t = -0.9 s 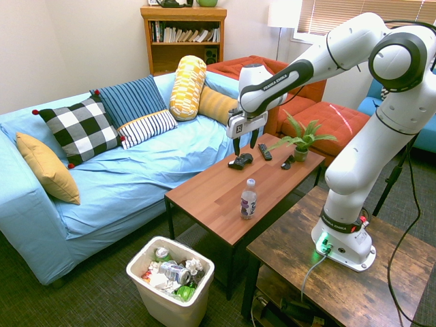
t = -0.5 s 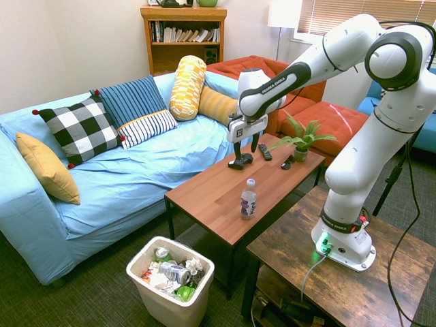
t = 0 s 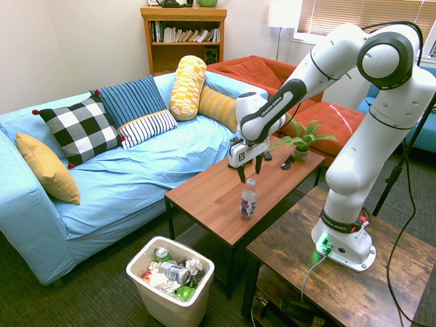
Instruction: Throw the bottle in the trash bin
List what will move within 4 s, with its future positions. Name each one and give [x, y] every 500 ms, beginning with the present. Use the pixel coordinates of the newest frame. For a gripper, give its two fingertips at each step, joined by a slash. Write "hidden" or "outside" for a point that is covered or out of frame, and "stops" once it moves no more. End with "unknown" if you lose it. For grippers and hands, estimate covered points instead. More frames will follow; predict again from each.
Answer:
clear plastic bottle with purple label: [249, 200] [249, 200] [249, 200] [247, 199] [229, 193] [189, 202] [165, 238] [163, 246] [162, 269]
robot gripper: [243, 183]/[258, 174] [244, 193]/[259, 183] [246, 193]/[258, 185] [246, 191]/[254, 185] [229, 187]/[236, 183] [189, 199]/[196, 192] [162, 234]/[170, 228] [161, 244]/[168, 236] [158, 244]/[171, 230]

